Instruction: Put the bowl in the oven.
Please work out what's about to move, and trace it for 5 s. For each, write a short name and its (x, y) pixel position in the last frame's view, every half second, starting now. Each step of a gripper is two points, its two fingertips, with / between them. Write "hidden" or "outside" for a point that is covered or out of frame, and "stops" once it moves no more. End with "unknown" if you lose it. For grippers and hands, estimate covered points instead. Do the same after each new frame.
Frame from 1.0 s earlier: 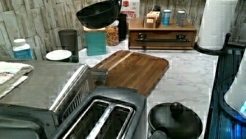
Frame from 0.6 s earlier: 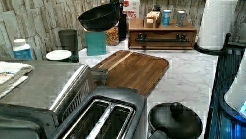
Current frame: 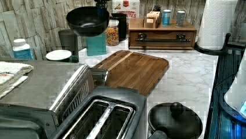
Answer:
black bowl: (88, 21) (81, 40) hidden hidden hidden hidden hidden hidden hidden hidden hidden
robot gripper: (100, 15)/(103, 16) (87, 35)/(90, 35) (70, 53)/(73, 53) (53, 71)/(56, 71) (45, 74)/(48, 75) (46, 77)/(50, 79) (46, 71)/(58, 74) (44, 50)/(60, 55) (43, 42)/(61, 48) (41, 42)/(59, 48) (39, 42)/(57, 48)

